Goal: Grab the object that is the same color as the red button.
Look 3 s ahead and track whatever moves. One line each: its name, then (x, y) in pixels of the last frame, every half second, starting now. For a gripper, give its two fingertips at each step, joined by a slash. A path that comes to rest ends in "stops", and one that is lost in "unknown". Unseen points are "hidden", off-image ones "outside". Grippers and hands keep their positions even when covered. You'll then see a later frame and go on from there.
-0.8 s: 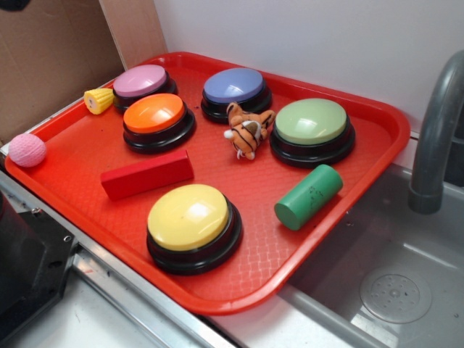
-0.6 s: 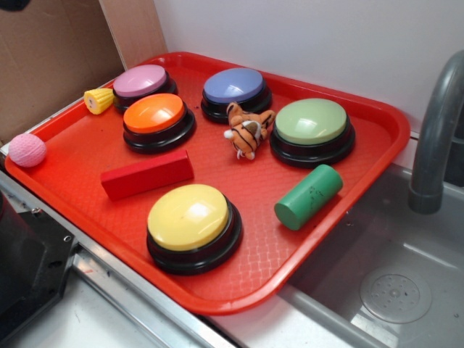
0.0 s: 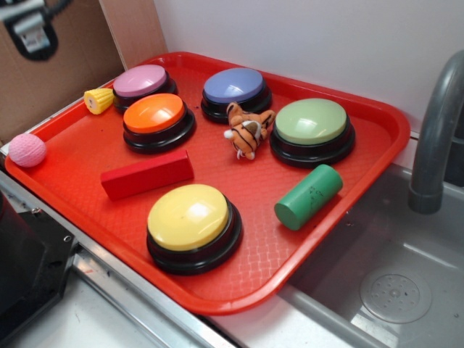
red rectangular block: (147, 175) (147, 175) (147, 175) (147, 175) (147, 175) (141, 159) (113, 99)
robot's right gripper: (44, 22)/(56, 46) (102, 80)/(93, 114) (124, 127)/(121, 162) (143, 163)/(142, 196) (142, 178)/(143, 204) (138, 173)/(141, 191) (103, 113)/(115, 123)

